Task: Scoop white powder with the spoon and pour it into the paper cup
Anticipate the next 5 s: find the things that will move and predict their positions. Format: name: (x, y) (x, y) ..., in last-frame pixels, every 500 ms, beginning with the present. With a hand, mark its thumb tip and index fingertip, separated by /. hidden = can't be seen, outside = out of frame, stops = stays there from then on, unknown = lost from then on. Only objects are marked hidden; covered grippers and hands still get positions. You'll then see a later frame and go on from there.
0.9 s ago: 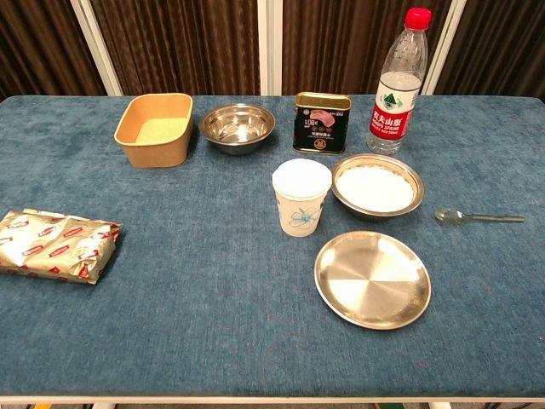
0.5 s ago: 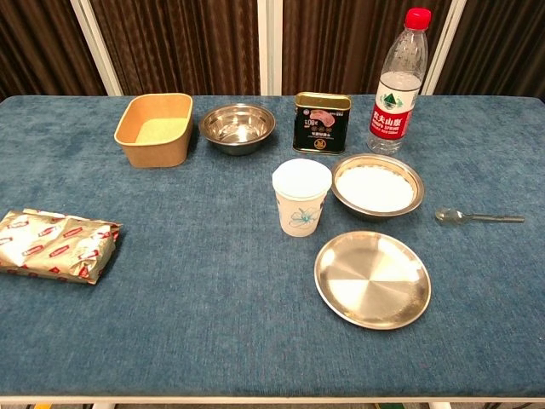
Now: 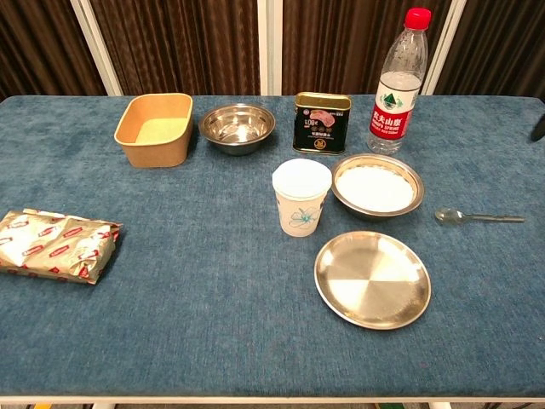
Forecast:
metal spoon: (475, 217) (475, 217) (475, 217) (475, 217) (477, 215) (486, 194) (450, 152) (410, 179) (389, 183) (399, 173) (410, 158)
robot hand: (543, 170)/(533, 139) (499, 221)/(491, 190) (494, 226)/(494, 204) (490, 225)/(495, 212) (489, 221)/(498, 213) (501, 199)/(510, 190) (470, 149)/(475, 139) (429, 172)/(434, 159) (403, 179)/(406, 167) (418, 171)/(424, 161) (432, 158)/(439, 149)

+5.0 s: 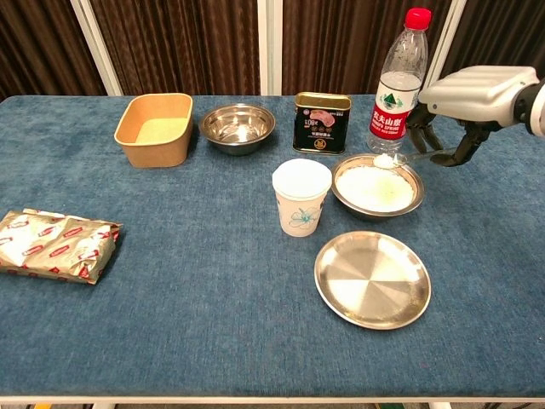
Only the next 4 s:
metal spoon: (410, 158) (376, 136) (336, 148) (322, 157) (307, 155) (316, 141) (323, 135) (348, 172) (368, 250)
robot hand: (432, 158)/(439, 149) (399, 136)/(406, 126) (354, 143)/(359, 130) (336, 139)/(334, 126) (317, 135)/(312, 124) (325, 124)/(322, 112) (339, 116)/(336, 104) (370, 167)/(373, 152) (382, 253)/(386, 237)

